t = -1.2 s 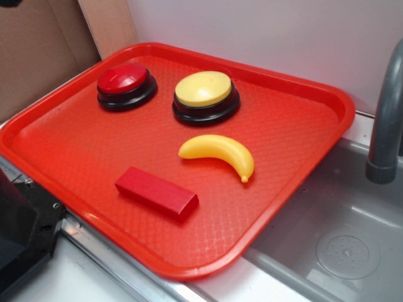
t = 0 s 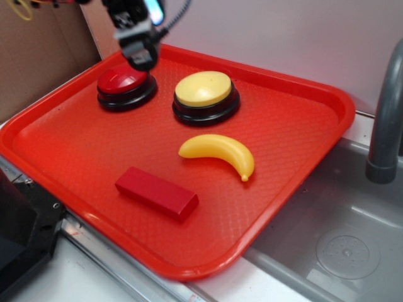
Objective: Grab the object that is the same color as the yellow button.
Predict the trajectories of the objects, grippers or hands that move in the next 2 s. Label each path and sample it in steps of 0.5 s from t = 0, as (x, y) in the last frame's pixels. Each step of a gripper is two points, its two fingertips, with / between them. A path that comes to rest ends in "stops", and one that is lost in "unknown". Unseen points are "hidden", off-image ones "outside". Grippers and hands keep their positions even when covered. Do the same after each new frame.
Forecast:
yellow toy banana: (222, 150) (222, 150) (222, 150) (218, 143) (199, 105)
robot's right gripper: (167, 40)/(164, 72) (242, 101)/(222, 136) (256, 142)/(232, 177) (250, 153)/(230, 180) (232, 140)/(218, 161)

